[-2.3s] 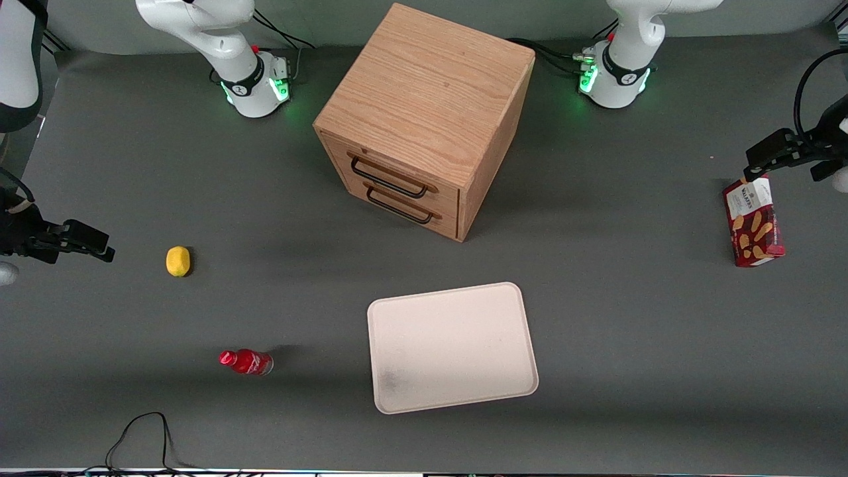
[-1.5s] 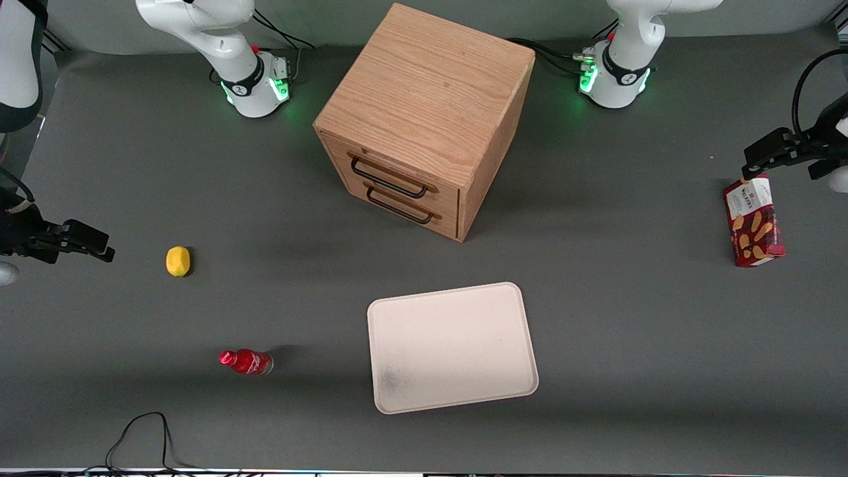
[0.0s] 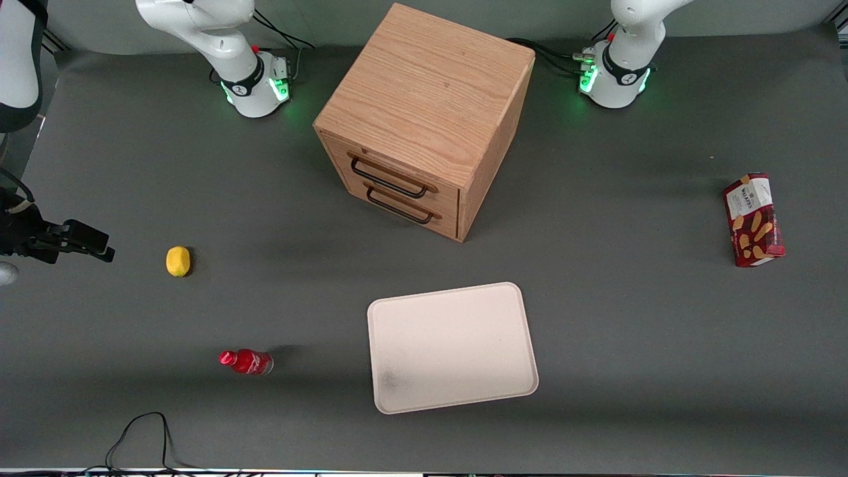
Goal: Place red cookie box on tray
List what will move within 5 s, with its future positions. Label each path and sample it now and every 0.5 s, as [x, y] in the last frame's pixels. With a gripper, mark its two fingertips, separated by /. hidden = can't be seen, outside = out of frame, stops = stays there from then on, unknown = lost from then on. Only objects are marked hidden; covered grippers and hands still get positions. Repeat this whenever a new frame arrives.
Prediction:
red cookie box: [753, 221] [753, 221] [753, 221] [753, 221] [753, 221] [753, 221] [753, 221] [756, 220] [780, 213] [828, 193] [776, 210]
gripper: outside outside [847, 151]/outside [805, 174]/outside [784, 191]/[827, 191] [760, 202]/[798, 201] [741, 210]/[777, 209] [747, 211]/[760, 211] [777, 205]/[779, 205] [845, 175]/[847, 175] [777, 199]/[780, 199]

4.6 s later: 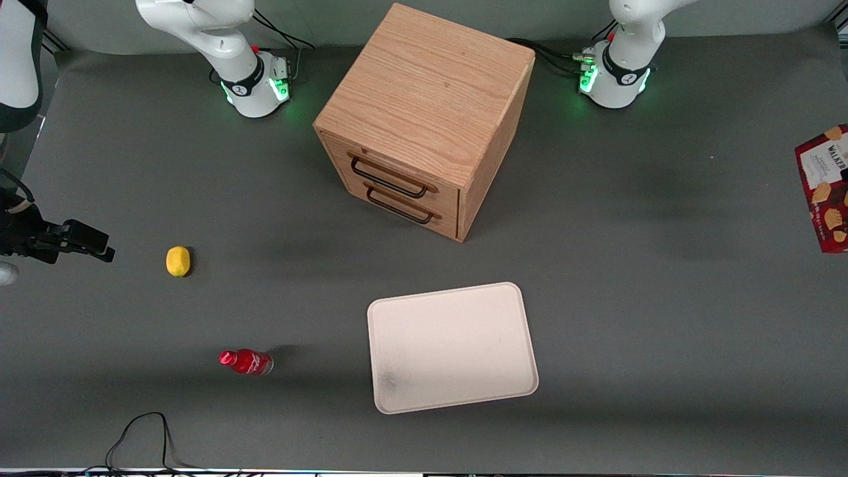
red cookie box: [840, 188] [750, 217] [633, 238] [556, 257] [533, 286] [530, 309] [524, 326] [518, 330] stops
gripper: [843, 178]/[846, 178] [747, 205]/[750, 205] [629, 226]/[633, 226] [548, 242]/[551, 241] [528, 275]/[531, 274] [523, 302]/[526, 302] [521, 317]/[523, 316] [513, 321]/[516, 321] [510, 323]/[514, 323] [499, 326]/[528, 320] [530, 279]/[577, 269]

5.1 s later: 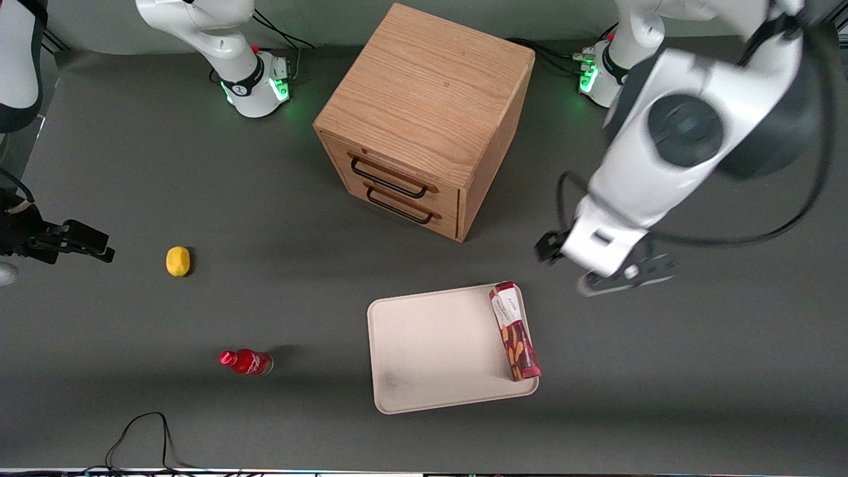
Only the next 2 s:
gripper: [548, 262]/[598, 251] [715, 188]/[778, 185] [759, 175]/[823, 173] [734, 181]/[796, 181] [734, 169]/[795, 169]

